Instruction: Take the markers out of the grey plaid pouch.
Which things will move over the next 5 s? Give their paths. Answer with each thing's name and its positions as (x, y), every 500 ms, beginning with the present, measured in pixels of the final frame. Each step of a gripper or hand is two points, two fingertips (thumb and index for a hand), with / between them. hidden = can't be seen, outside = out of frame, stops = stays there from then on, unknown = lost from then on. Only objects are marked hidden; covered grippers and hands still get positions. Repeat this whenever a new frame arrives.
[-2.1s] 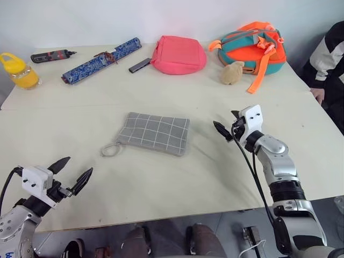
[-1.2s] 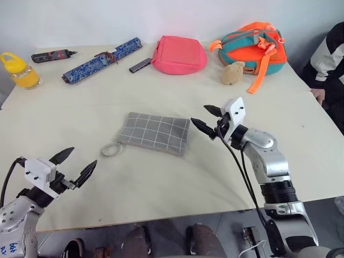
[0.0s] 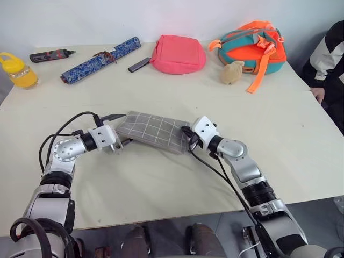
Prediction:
grey plaid pouch: (154, 132) (154, 133) (157, 132) (163, 131) (166, 125) (164, 125) (161, 127) (160, 127) (162, 125) (172, 124) (184, 130)
left gripper: (126, 114)/(133, 139) (132, 127)/(130, 131) (135, 128)/(132, 132) (140, 132)/(139, 137) (136, 126)/(140, 137) (132, 125)/(138, 137) (130, 130)/(134, 139) (130, 133)/(132, 137) (132, 131)/(133, 135) (143, 132)/(145, 136) (160, 136)/(159, 140)
right gripper: (182, 132)/(181, 127) (180, 132)/(180, 124) (169, 134)/(175, 113) (170, 143)/(170, 126) (176, 131)/(175, 125) (177, 129)/(175, 125) (177, 131)/(174, 127) (176, 130)/(176, 121) (176, 125)/(181, 105) (167, 132)/(175, 107) (160, 161)/(167, 145)
human hand: (314, 96)/(319, 105) (314, 96)/(319, 105) (315, 97)/(320, 105) (315, 97)/(321, 106) (316, 98)/(322, 106) (315, 97)/(321, 106) (315, 97)/(321, 106) (315, 97)/(321, 106) (316, 98)/(321, 106) (319, 99)/(324, 107) (321, 100)/(326, 109)

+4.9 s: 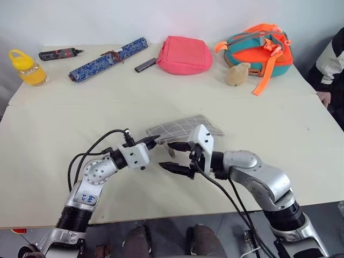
grey plaid pouch: (184, 130) (184, 130) (170, 133) (168, 131) (166, 129) (168, 130) (171, 132) (173, 133) (177, 134) (180, 135) (182, 136)
left gripper: (160, 135)/(159, 140) (160, 137)/(159, 141) (145, 138)/(143, 143) (139, 137)/(139, 142) (133, 135)/(135, 140) (139, 136)/(140, 141) (145, 136)/(145, 141) (149, 137)/(149, 141) (153, 138)/(153, 143) (157, 140)/(157, 145) (157, 140)/(157, 145)
right gripper: (159, 163)/(167, 144) (165, 151)/(166, 148) (207, 146)/(209, 143) (213, 134)/(215, 129) (219, 122)/(221, 116) (193, 127)/(196, 118) (186, 136)/(190, 119) (180, 143)/(185, 119) (177, 142)/(181, 124) (173, 141)/(177, 130) (176, 143)/(179, 130)

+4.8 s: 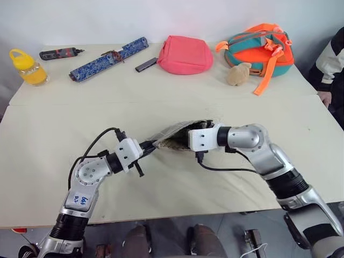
grey plaid pouch: (183, 136) (182, 136) (184, 137) (190, 139) (192, 140) (192, 141) (192, 140) (176, 126) (164, 118) (162, 121) (167, 123)
green highlighter: hidden (182, 132) hidden hidden hidden hidden hidden (186, 123) (206, 114) (222, 114) (223, 117)
black marker with red cap: hidden hidden hidden hidden hidden hidden hidden (164, 119) (157, 118) (156, 121) (160, 124)
left gripper: (157, 140)/(157, 145) (156, 139)/(156, 144) (157, 140)/(157, 145) (164, 147)/(164, 149) (166, 150)/(167, 152) (167, 150)/(168, 153) (166, 148)/(167, 151) (147, 128)/(149, 131) (134, 123)/(136, 126) (132, 127)/(134, 129) (136, 130)/(138, 132)
right gripper: (174, 140)/(176, 132) (180, 148)/(183, 126) (176, 140)/(177, 135) (181, 141)/(180, 137) (180, 144)/(178, 139) (177, 147)/(175, 142) (175, 146)/(174, 141) (184, 133)/(183, 124) (207, 120)/(208, 109) (221, 122)/(226, 108) (204, 98)/(212, 77)
human hand: (321, 100)/(326, 108) (321, 99)/(326, 108) (321, 99)/(326, 108) (321, 99)/(326, 108) (321, 99)/(325, 108) (319, 99)/(324, 107) (319, 99)/(324, 108) (320, 99)/(325, 108) (322, 99)/(327, 108) (324, 104)/(331, 114) outside

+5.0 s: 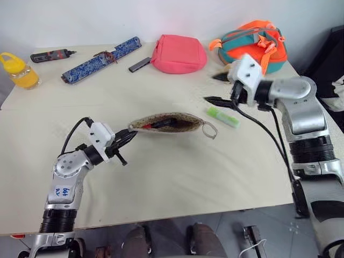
grey plaid pouch: (167, 123) (175, 126) (185, 129) (189, 137) (189, 139) (186, 141) (186, 143) (184, 139) (171, 122) (126, 108) (106, 111)
black marker with red cap: (160, 124) (168, 127) (178, 131) hidden hidden hidden hidden (180, 134) (168, 119) (184, 121) (200, 130)
left gripper: (136, 130)/(138, 132) (144, 132)/(146, 134) (154, 134)/(156, 137) (160, 142)/(162, 145) (162, 145)/(164, 147) (161, 145)/(162, 147) (161, 147)/(162, 149) (158, 142)/(159, 144) (145, 127)/(146, 129) (101, 112)/(103, 115) (85, 115)/(93, 125)
right gripper: (204, 98)/(212, 77) (164, 128)/(165, 124) (171, 133)/(170, 128) (176, 140)/(175, 135) (176, 145)/(174, 138) (173, 148)/(172, 140) (172, 147)/(171, 143) (173, 139)/(173, 135) (168, 122)/(169, 118) (185, 124)/(187, 118) (197, 136)/(202, 123)

